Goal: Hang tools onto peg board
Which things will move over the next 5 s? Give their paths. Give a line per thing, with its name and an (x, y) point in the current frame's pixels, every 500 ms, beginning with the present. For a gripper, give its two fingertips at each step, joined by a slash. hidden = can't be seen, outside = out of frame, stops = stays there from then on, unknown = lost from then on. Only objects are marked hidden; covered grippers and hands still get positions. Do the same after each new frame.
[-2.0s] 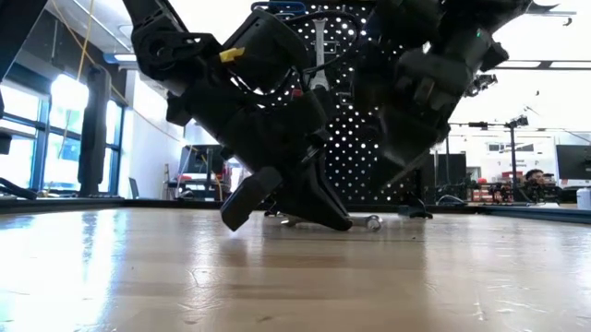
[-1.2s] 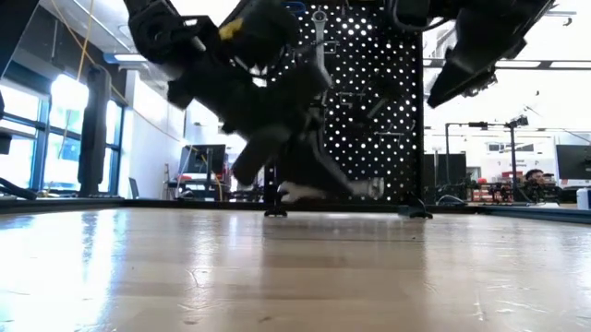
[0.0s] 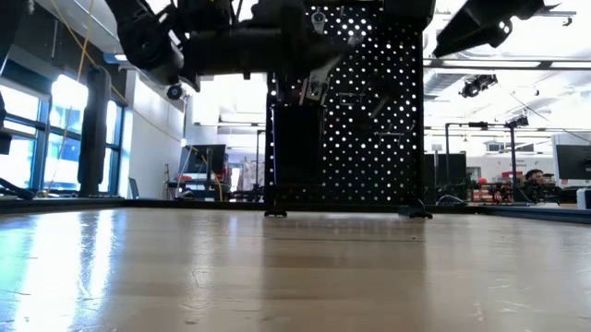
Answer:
small silver combination wrench: (335, 59) (332, 34) (349, 67) (339, 90) (337, 94) (336, 93) (335, 92) (337, 93) (338, 95) (338, 101) (344, 113)
robot's left gripper: (349, 50)/(349, 50) (343, 28)/(343, 28) (361, 53)/(361, 53) (347, 85)/(347, 85) (343, 81)/(343, 81) (352, 82)/(352, 82) (343, 85)/(343, 85) (341, 88)/(341, 88) (344, 88)/(344, 88) (342, 90)/(342, 90) (336, 96)/(343, 88)
robot's right gripper: (440, 43)/(437, 54) (392, 53)/(394, 61) (366, 100)/(378, 100) (366, 104)/(378, 101) (366, 107)/(377, 105) (365, 109)/(376, 106) (366, 112)/(376, 109) stops

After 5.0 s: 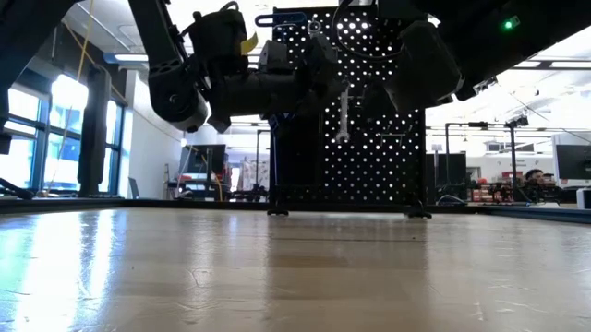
black pliers: hidden hidden hidden hidden hidden (536, 239) (534, 239) (534, 239) (525, 238) (484, 232) (488, 234)
robot's left gripper: (336, 96)/(343, 88) (345, 92)/(352, 83) (344, 97)/(350, 88) (365, 113)/(367, 103) (364, 132)/(365, 124) (347, 169)/(340, 156) (339, 183)/(332, 170) (336, 191)/(328, 181) (346, 178)/(338, 167) (375, 196)/(369, 193) (372, 211)/(369, 213)
robot's right gripper: (365, 113)/(375, 111) (379, 117)/(386, 114) (554, 114)/(518, 125) outside outside (573, 229)/(573, 229) (491, 172)/(491, 172) outside/(561, 153) outside/(546, 240) (514, 233)/(502, 229) (483, 184)/(481, 184)

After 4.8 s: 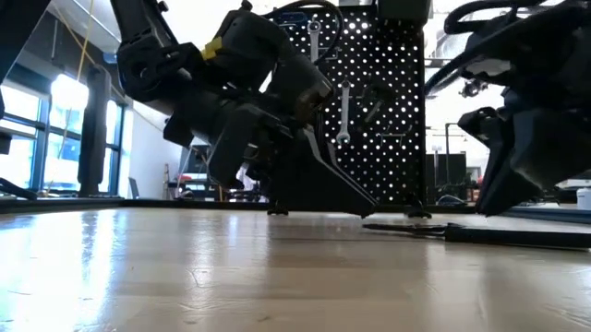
black pliers: (488, 234) (488, 234) (488, 234) (492, 235) (494, 236) (492, 235) (489, 234) (488, 233) (488, 233) (482, 227) (476, 219)
robot's left gripper: (375, 207)/(371, 209) (375, 207)/(371, 211) (398, 218)/(393, 231) (417, 240)/(416, 252) (408, 236)/(408, 236) (401, 206)/(401, 206) (392, 263)/(392, 263) (391, 264)/(391, 264) (391, 264)/(391, 264) (391, 263)/(391, 263) (395, 202)/(392, 203)
robot's right gripper: (483, 211)/(481, 210) (533, 158)/(520, 160) (555, 217)/(522, 211) (520, 249)/(502, 241) (502, 227)/(502, 227) (497, 170)/(496, 170) (528, 174)/(508, 178) (585, 230)/(548, 218) outside/(550, 250) (580, 270)/(564, 263) (560, 224)/(547, 219)

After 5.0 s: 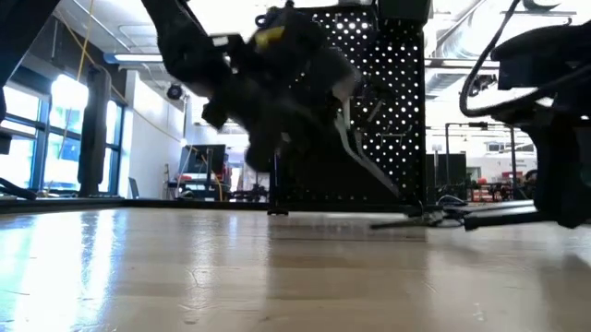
black pliers: (476, 219) (465, 195) (454, 169) (446, 147) (440, 130) (441, 120) (443, 108) (441, 100) (410, 56) (365, 41) (319, 46)
robot's left gripper: (395, 202)/(392, 203) (386, 178)/(383, 179) (363, 84)/(362, 81) (282, 34)/(278, 29) (221, 47)/(216, 42) (222, 60)/(218, 52) (243, 76)/(237, 66) (270, 73)/(265, 61) (289, 70)/(285, 54) (283, 70)/(275, 46) (275, 74)/(265, 48)
robot's right gripper: (560, 224)/(547, 219) (543, 205)/(532, 200) (513, 182)/(509, 177) (495, 155)/(496, 151) (466, 147)/(470, 144) (461, 145)/(465, 142) (471, 132)/(476, 131) (472, 125)/(476, 123) (458, 87)/(458, 83) (421, 72)/(417, 68) (376, 80)/(371, 75)

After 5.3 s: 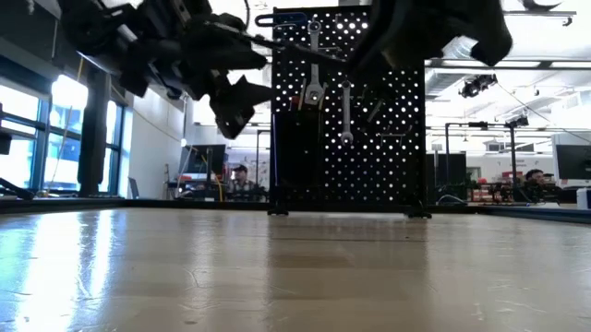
black pliers: (291, 49) (299, 89) (328, 95) (377, 113) (425, 139) (432, 139) (418, 137) (413, 137) (410, 137) (407, 137) (405, 138)
robot's left gripper: (275, 92)/(265, 64) (293, 116)/(285, 88) (298, 96)/(287, 68) (314, 59)/(305, 36) (305, 81)/(302, 67) (278, 94)/(275, 83) stops
robot's right gripper: (353, 78)/(348, 74) (365, 124)/(360, 119) (388, 126)/(383, 121) (430, 137)/(429, 133) (463, 172)/(466, 168) (458, 170)/(463, 167) (435, 157)/(440, 155) (424, 162)/(429, 159) (425, 162)/(430, 160) (420, 166)/(425, 164) (420, 169)/(427, 166)

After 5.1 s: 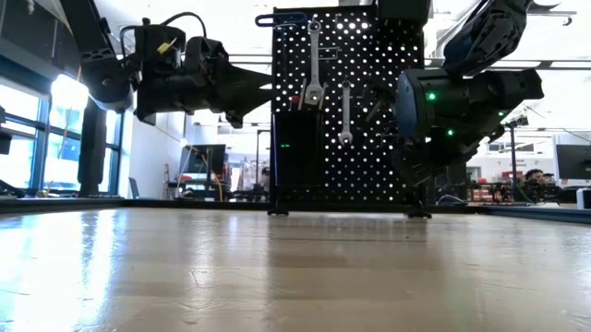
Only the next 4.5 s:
robot's left gripper: (277, 93)/(272, 81) (277, 94)/(271, 81) (276, 102)/(271, 89) (278, 103)/(271, 90) (278, 100)/(266, 86) (274, 95)/(259, 80) (270, 97)/(253, 81) (270, 103)/(254, 89) (265, 123)/(248, 109) (262, 120)/(244, 105)
robot's right gripper: (419, 173)/(430, 167) (416, 173)/(432, 164) (444, 184)/(457, 173) outside outside outside outside (465, 180)/(474, 188) (516, 207)/(510, 208) (514, 262)/(512, 259)

